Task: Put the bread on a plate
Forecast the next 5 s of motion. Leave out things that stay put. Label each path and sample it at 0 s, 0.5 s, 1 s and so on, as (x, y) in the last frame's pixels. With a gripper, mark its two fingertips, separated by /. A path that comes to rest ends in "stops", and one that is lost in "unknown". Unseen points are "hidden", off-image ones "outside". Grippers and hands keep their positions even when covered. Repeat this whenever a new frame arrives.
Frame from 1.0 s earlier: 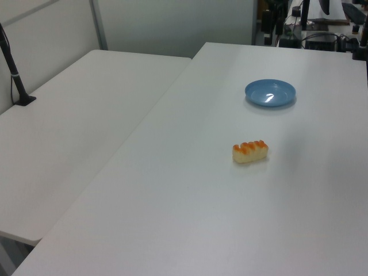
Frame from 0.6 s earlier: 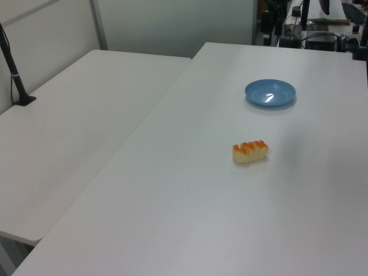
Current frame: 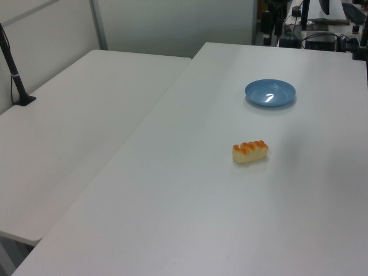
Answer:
bread roll: (250, 152) (250, 152) (250, 152) (250, 152) (250, 152) (250, 152) (248, 150) (248, 148) (258, 101) (272, 59) (266, 66)
gripper: (278, 36)/(268, 46) (277, 37)/(268, 47) (271, 46)/(272, 57) (261, 80)/(270, 93) (250, 116)/(260, 131) (246, 137)/(256, 154) (247, 147)/(253, 158) (248, 147)/(251, 154) (259, 95)/(261, 102) (274, 57)/(273, 62) (269, 65)/(266, 70)

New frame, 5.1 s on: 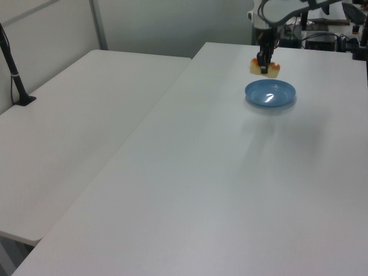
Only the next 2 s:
bread roll: (265, 68) (264, 85) (263, 94) stops
gripper: (267, 70)/(265, 75) (267, 85)/(263, 91) (267, 81)/(259, 92) (267, 56)/(254, 67) (272, 50)/(260, 62)

